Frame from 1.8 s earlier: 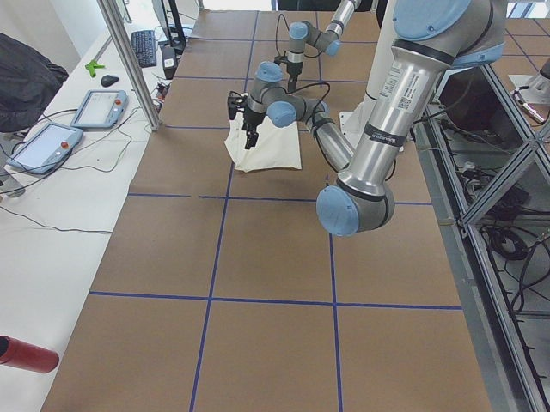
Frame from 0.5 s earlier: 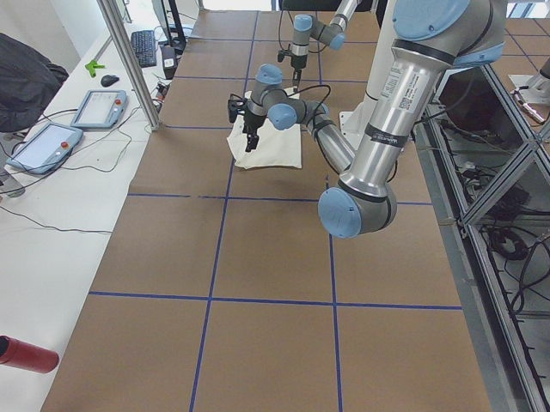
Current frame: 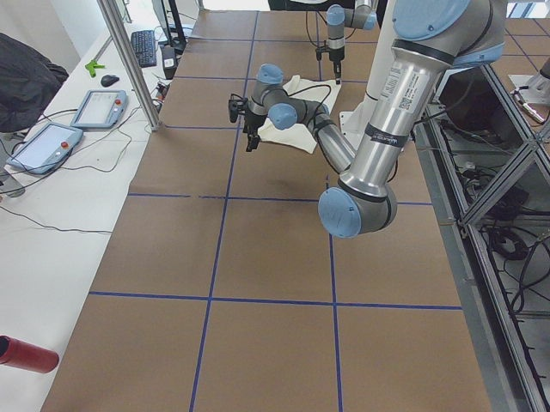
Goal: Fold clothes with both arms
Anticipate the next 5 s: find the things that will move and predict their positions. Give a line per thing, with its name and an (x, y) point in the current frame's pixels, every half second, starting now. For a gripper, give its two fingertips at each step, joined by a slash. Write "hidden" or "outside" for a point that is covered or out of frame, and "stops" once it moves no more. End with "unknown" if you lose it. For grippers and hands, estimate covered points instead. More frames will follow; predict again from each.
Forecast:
cream cloth garment: (297, 114) (300, 114) (303, 113) (304, 113) (302, 113) (301, 113) (300, 113) (300, 113) (295, 115) (283, 119) (271, 123)
robot's left gripper: (248, 151)/(245, 134) (250, 149)/(247, 132) (284, 141)/(277, 125) (318, 145)/(307, 132) (317, 150)/(307, 139) (317, 151)/(308, 141) (315, 152)/(308, 144) (312, 148)/(311, 148) (295, 141)/(294, 141) (257, 142)/(257, 141) (226, 142)/(226, 142)
robot's right gripper: (334, 84)/(334, 84) (347, 87)/(346, 84) (322, 81)/(323, 75) (307, 75)/(309, 70) stops

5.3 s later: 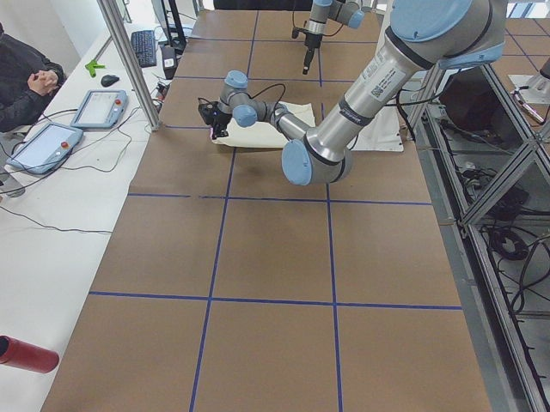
cream cloth garment: (264, 125) (260, 128) (256, 130) stops
robot's left gripper: (214, 139)/(214, 139) (201, 144)/(201, 143) (201, 144)/(198, 133) (217, 142)/(213, 125) (241, 137)/(239, 118) (248, 138)/(245, 119) stops
robot's right gripper: (305, 75)/(307, 70) (305, 75)/(307, 71) (303, 78)/(305, 73) (295, 92)/(296, 85) (287, 105)/(287, 94) (289, 114)/(287, 103) (292, 116)/(291, 104) (295, 117)/(293, 104) stops

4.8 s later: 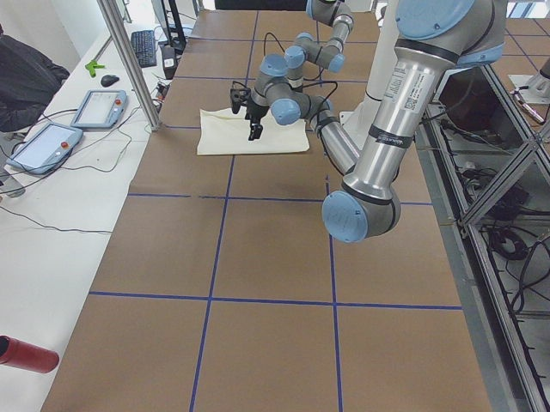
robot's right gripper: (297, 118)/(295, 105) (297, 117)/(296, 104) (298, 117)/(297, 103) (297, 115)/(296, 101) (294, 112)/(294, 98) (293, 105)/(293, 91) (290, 106)/(289, 93) (291, 112)/(289, 99) (295, 113)/(293, 100) stops

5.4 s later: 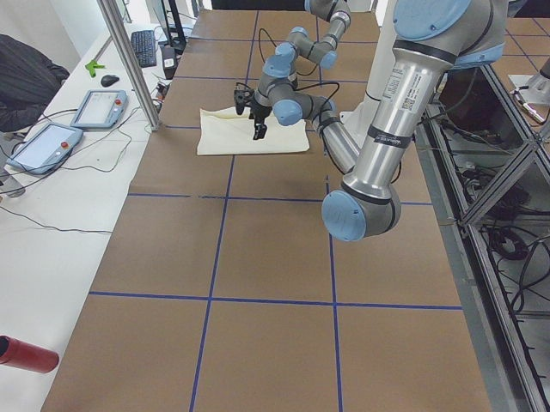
robot's left gripper: (254, 139)/(251, 120) (255, 139)/(252, 120) (261, 139)/(257, 121) (292, 138)/(283, 121) (313, 143)/(301, 129) (315, 150)/(304, 137) (313, 152)/(302, 140) (310, 154)/(300, 143) (309, 155)/(300, 145) stops
robot's right gripper: (294, 109)/(293, 95) (291, 105)/(291, 91) (285, 100)/(285, 88) (283, 96)/(282, 86) (285, 91)/(284, 82) stops

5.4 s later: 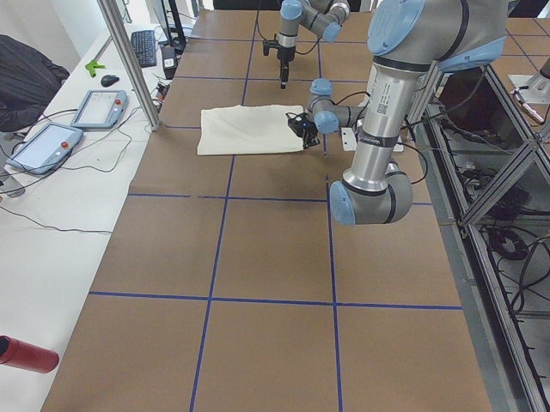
cream cloth garment: (252, 130) (252, 130) (252, 130) (252, 130) (252, 130) (252, 130) (252, 130) (253, 130) (257, 130) (261, 130) (266, 130)
robot's left gripper: (305, 149)/(304, 149) (306, 143)/(305, 143) (306, 143)/(306, 142) (306, 143)/(306, 143) (306, 143)/(306, 143) (306, 143)/(306, 143) (306, 143)/(306, 143) (306, 144)/(306, 143) (306, 144)/(305, 144) (308, 140)/(308, 139) (325, 135)/(325, 134)
robot's right gripper: (283, 89)/(282, 79) (286, 92)/(287, 82) (293, 100)/(300, 91) (297, 111)/(305, 101) (297, 116)/(305, 107) (298, 117)/(305, 107) (298, 117)/(305, 109) (300, 116)/(304, 112) (301, 114)/(301, 114) (301, 112)/(302, 111) (318, 103)/(318, 103)

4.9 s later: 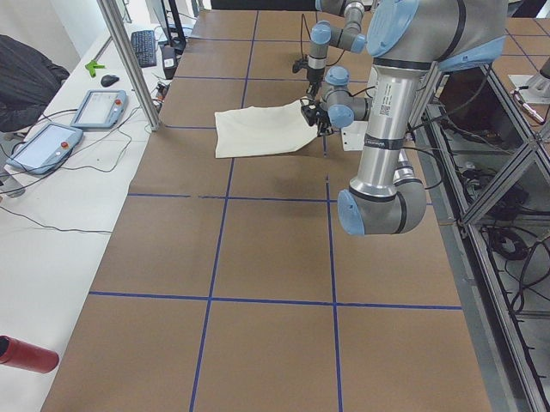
cream cloth garment: (265, 130) (271, 130) (276, 131) (264, 133) (258, 133) (255, 133) stops
robot's left gripper: (321, 136)/(320, 136) (333, 133)/(332, 132) (313, 126)/(313, 126) (275, 126)/(274, 126) (248, 130)/(247, 129) (238, 138)/(238, 138) (236, 141)/(236, 140) (234, 147)/(230, 132) (241, 145)/(237, 126) (252, 147)/(249, 127) (256, 143)/(253, 124)
robot's right gripper: (314, 104)/(314, 104) (324, 103)/(324, 102) (299, 101)/(299, 101) (268, 102)/(269, 102) (250, 106)/(251, 106) (243, 106)/(243, 106) (239, 109)/(240, 109) (226, 107)/(235, 102) (220, 89)/(231, 84) (220, 76)/(230, 70) (220, 73)/(231, 68)

